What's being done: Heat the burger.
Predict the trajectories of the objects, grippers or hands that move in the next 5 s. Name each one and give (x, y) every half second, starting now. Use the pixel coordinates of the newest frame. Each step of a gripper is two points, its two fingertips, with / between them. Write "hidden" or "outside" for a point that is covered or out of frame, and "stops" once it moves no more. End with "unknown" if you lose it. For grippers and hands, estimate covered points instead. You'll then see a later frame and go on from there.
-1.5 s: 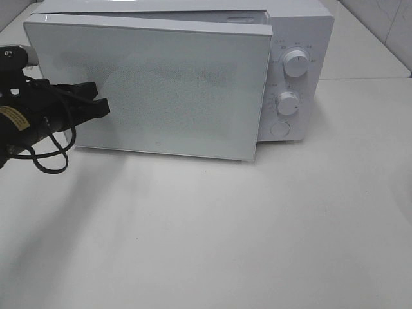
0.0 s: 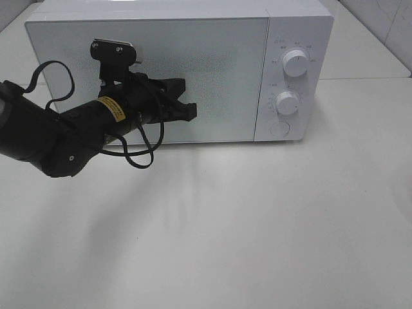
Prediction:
black robot gripper: (195, 111)/(184, 86) (200, 116)/(189, 90) (206, 120)/(194, 94) (202, 127)/(190, 99) (164, 138)/(149, 106) (127, 149)/(109, 113) (69, 139)/(53, 100) outside outside outside outside

